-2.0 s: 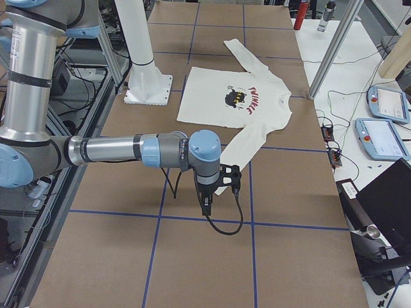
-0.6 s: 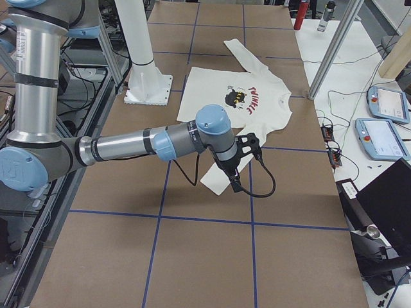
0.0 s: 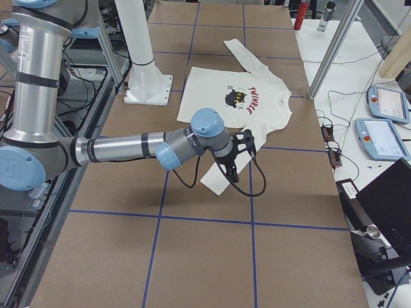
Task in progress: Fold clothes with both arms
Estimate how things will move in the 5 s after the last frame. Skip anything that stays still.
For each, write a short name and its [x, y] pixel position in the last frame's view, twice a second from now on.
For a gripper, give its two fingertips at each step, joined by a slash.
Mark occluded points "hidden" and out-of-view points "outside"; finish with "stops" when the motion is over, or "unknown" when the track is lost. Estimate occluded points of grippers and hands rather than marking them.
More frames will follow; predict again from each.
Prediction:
robot's right gripper: [232, 158]/[236, 179] [226, 164]/[227, 183] [223, 179]/[223, 195] [220, 182]/[220, 196] [221, 184]/[220, 196] [220, 187]/[220, 197] [220, 190]/[220, 193] [223, 181]/[223, 181] [235, 143]/[235, 143] [256, 102]/[256, 102] [280, 73]/[280, 73]

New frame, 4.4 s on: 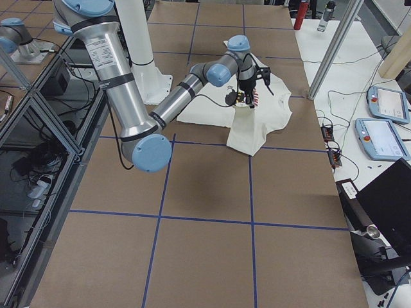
robot's left gripper: outside outside outside outside outside outside outside [242, 1]/[236, 6] [236, 14]/[229, 20] [232, 26]/[227, 32] [232, 32]/[226, 38]
robot's right gripper: [253, 108]/[253, 108] [278, 76]/[278, 76] [272, 64]/[272, 64] [260, 58]/[260, 58] [258, 53]/[259, 57] [267, 43]/[269, 52] [283, 51]/[287, 61] [287, 91]/[296, 104] [261, 126]/[268, 141] [250, 129]/[257, 145] [250, 129]/[256, 145]

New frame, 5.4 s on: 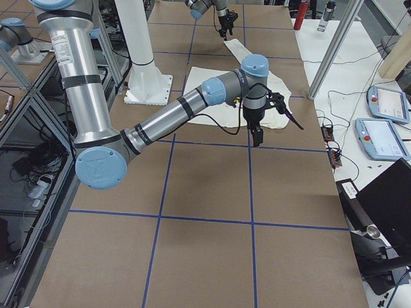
robot's left gripper: [231, 36]/[226, 41] [229, 39]/[224, 44] [228, 41]/[225, 45] [227, 42]/[227, 42] [240, 38]/[240, 38] [261, 39]/[260, 40] [271, 59]/[271, 59] [258, 84]/[258, 85] [253, 93]/[253, 95] [254, 90]/[252, 96] [256, 77]/[252, 84]
robot's right gripper: [250, 130]/[256, 146] [249, 131]/[255, 147] [249, 130]/[255, 146] [249, 130]/[255, 146] [249, 130]/[255, 147] [250, 131]/[255, 147] [250, 131]/[256, 147] [250, 131]/[255, 147] [250, 130]/[256, 147] [250, 129]/[256, 145] [249, 120]/[254, 136]

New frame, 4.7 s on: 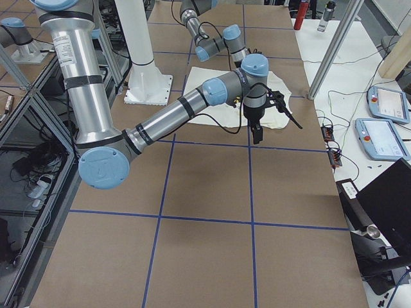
robot's left gripper: [254, 86]/[252, 93] [254, 68]/[250, 75] [245, 52]/[239, 58] [236, 44]/[230, 49] [225, 47]/[222, 50] [208, 59]/[207, 62] [197, 65]/[197, 68] [195, 66]/[194, 69] stops
robot's right gripper: [250, 126]/[256, 142] [246, 113]/[249, 129] [225, 102]/[223, 117] [208, 103]/[202, 117] [194, 96]/[188, 109] [190, 100]/[185, 111] stops

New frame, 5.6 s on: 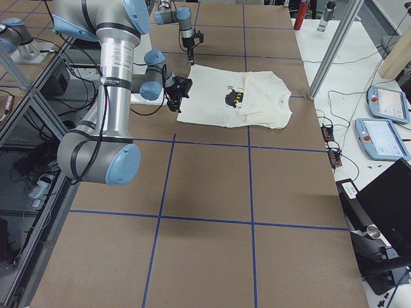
cream long-sleeve cat shirt: [234, 98] [234, 98] [234, 98] [234, 98] [234, 98] [232, 97] [227, 94] [222, 91] [222, 90] [227, 91] [232, 91]
robot's left gripper: [193, 65]/[193, 66] [195, 63]/[195, 63] [196, 62]/[196, 62] [196, 62]/[196, 62] [196, 62]/[196, 62] [196, 61]/[196, 62] [196, 61]/[196, 61] [188, 43]/[188, 43] [184, 33]/[184, 33] [199, 37]/[199, 37] [223, 39]/[223, 39]
robot's right gripper: [187, 99]/[180, 112] [181, 106]/[174, 117] [181, 112]/[176, 121] [182, 114]/[177, 122] [182, 116]/[178, 122] [181, 118]/[179, 121] [180, 117]/[180, 117] [173, 96]/[173, 96] [172, 82]/[172, 83] [187, 78]/[186, 78] [209, 81]/[209, 81]

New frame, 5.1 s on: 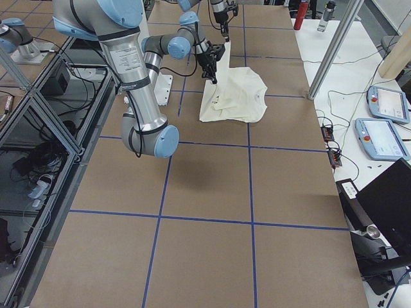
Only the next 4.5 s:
robot's left gripper: [228, 41]/[228, 42] [244, 51]/[244, 51] [253, 55]/[253, 55] [256, 62]/[256, 62] [254, 59]/[254, 63] [232, 56]/[230, 62] [221, 64]/[221, 68] [221, 67]/[221, 70] [220, 69]/[219, 71] [217, 71]/[217, 71]
robot's right gripper: [216, 83]/[216, 84] [242, 96]/[242, 96] [256, 108]/[256, 108] [258, 114]/[258, 114] [258, 108]/[256, 114] [253, 97]/[250, 109] stops

